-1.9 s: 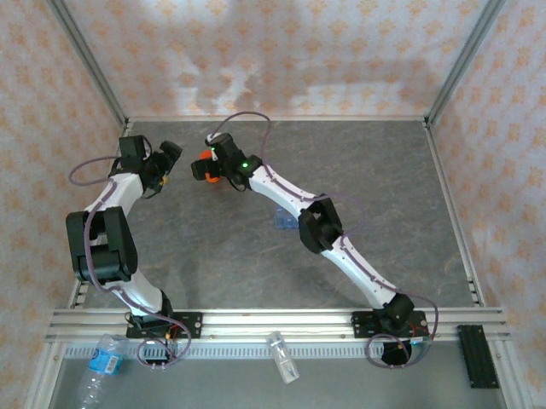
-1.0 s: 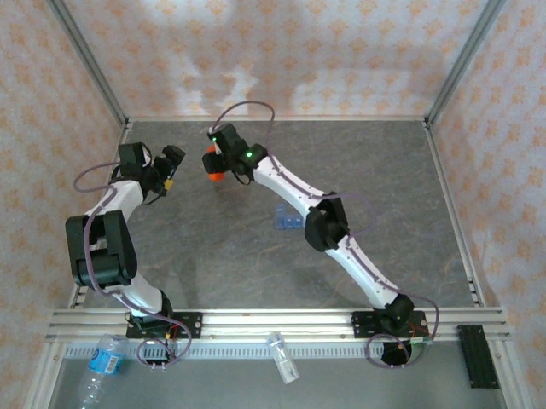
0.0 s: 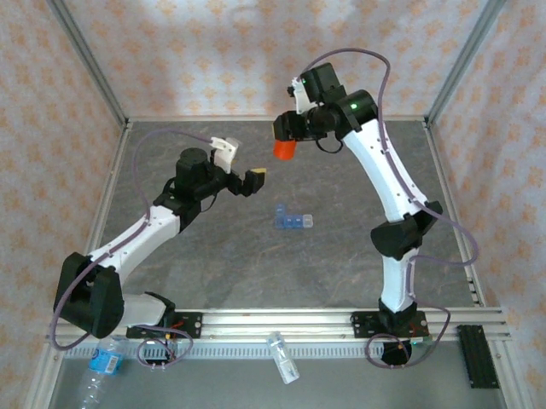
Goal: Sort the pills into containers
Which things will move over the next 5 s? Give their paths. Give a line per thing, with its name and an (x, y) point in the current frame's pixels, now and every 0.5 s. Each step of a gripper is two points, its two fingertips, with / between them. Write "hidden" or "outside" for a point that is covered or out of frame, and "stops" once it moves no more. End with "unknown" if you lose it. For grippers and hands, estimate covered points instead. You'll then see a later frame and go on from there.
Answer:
orange pill bottle: (285, 139) (284, 159) (281, 156) (274, 163) stops
robot's left gripper: (240, 154)/(264, 170) (263, 154)/(284, 175) (267, 159)/(286, 179) (269, 158)/(286, 177) (273, 161)/(285, 173) (275, 162)/(285, 173) (277, 160)/(287, 171) (276, 159)/(287, 169) (273, 157)/(284, 167) (276, 161)/(286, 171) (275, 166)/(285, 177)
robot's right gripper: (278, 133)/(293, 132) (278, 151)/(292, 151) (275, 148)/(288, 150) (267, 156)/(280, 158) (265, 156)/(278, 157) (266, 156)/(279, 158) (268, 154)/(282, 156) (267, 152)/(282, 154) (269, 145)/(293, 150) (267, 138)/(289, 144) (280, 134)/(302, 143)

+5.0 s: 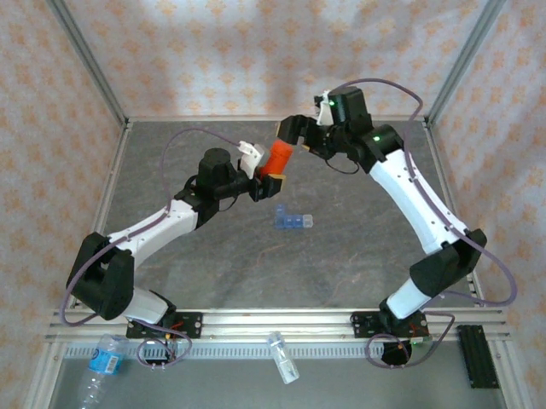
robot's right gripper: (279, 134)/(302, 143) (279, 141)/(299, 152) (275, 151)/(290, 161) (276, 153)/(286, 160) (273, 156)/(282, 156) (287, 139)/(305, 149) (273, 147)/(292, 158) (275, 151)/(286, 157) (279, 152)/(289, 158) (282, 148)/(299, 159) (284, 145)/(303, 158)

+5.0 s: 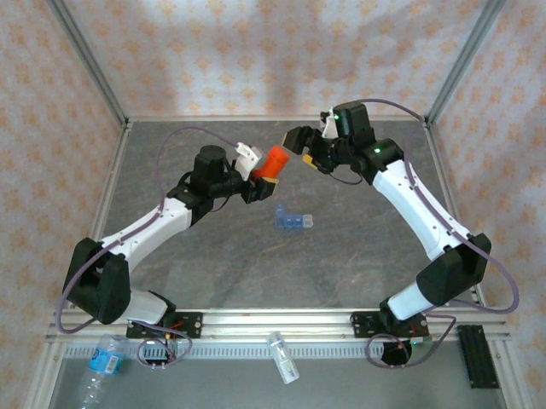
robot's right gripper: (285, 145)/(303, 158) (271, 149)/(288, 159) (273, 153)/(282, 156) (279, 141)/(296, 150) (279, 138)/(298, 153) (273, 146)/(289, 157) (272, 150)/(282, 154) (272, 146)/(289, 151) (275, 139)/(295, 153) (272, 145)/(289, 157) (276, 151)/(285, 156)

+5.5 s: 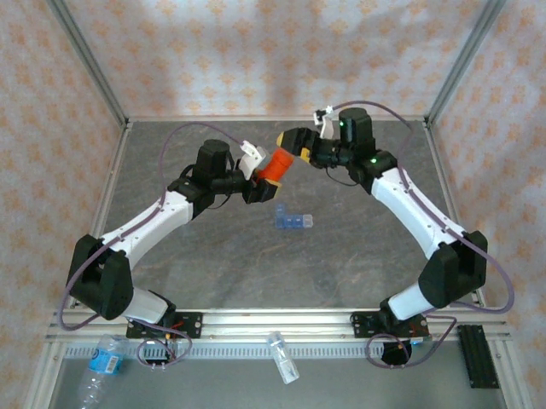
robot's right gripper: (279, 142)/(294, 151) (279, 138)/(300, 153) (276, 148)/(289, 156) (276, 152)/(284, 154) (283, 132)/(303, 144) (282, 141)/(304, 157) (277, 148)/(295, 160) (277, 148)/(288, 157) (275, 150)/(284, 153) (281, 139)/(298, 150) (277, 144)/(297, 158)

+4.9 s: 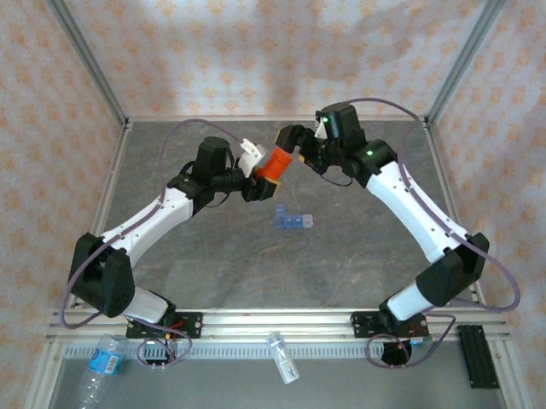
robot's right gripper: (279, 142)/(300, 156) (276, 150)/(289, 159) (274, 152)/(282, 155) (282, 133)/(301, 146) (274, 142)/(295, 157) (276, 148)/(286, 155) (276, 151)/(284, 154) (287, 131)/(305, 145) (277, 145)/(297, 158) (277, 152)/(289, 158) (275, 154)/(284, 156)

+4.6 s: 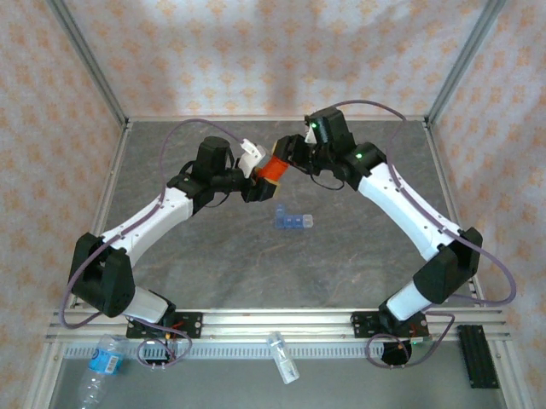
robot's right gripper: (276, 152)/(288, 158) (271, 154)/(286, 157) (278, 136)/(299, 149) (275, 150)/(291, 160) (279, 151)/(289, 156) (279, 153)/(286, 154) (283, 152)/(290, 155) (282, 151)/(291, 152) (298, 141)/(308, 146) (336, 175)/(349, 178) (341, 198)/(353, 201)

